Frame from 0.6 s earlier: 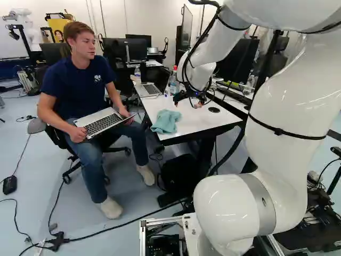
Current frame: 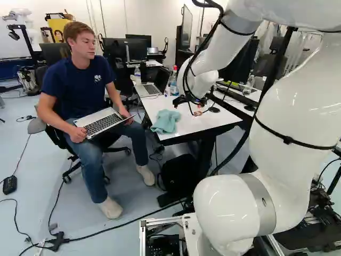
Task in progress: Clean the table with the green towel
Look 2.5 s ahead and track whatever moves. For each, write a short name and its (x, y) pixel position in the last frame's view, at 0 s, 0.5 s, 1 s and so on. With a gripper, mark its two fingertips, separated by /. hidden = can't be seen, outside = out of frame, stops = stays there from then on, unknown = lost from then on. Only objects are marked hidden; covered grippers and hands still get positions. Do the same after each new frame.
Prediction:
robot's right gripper: (176, 107)/(197, 107) (176, 109)/(197, 109) (176, 111)/(197, 111) (176, 114)/(198, 113) stops

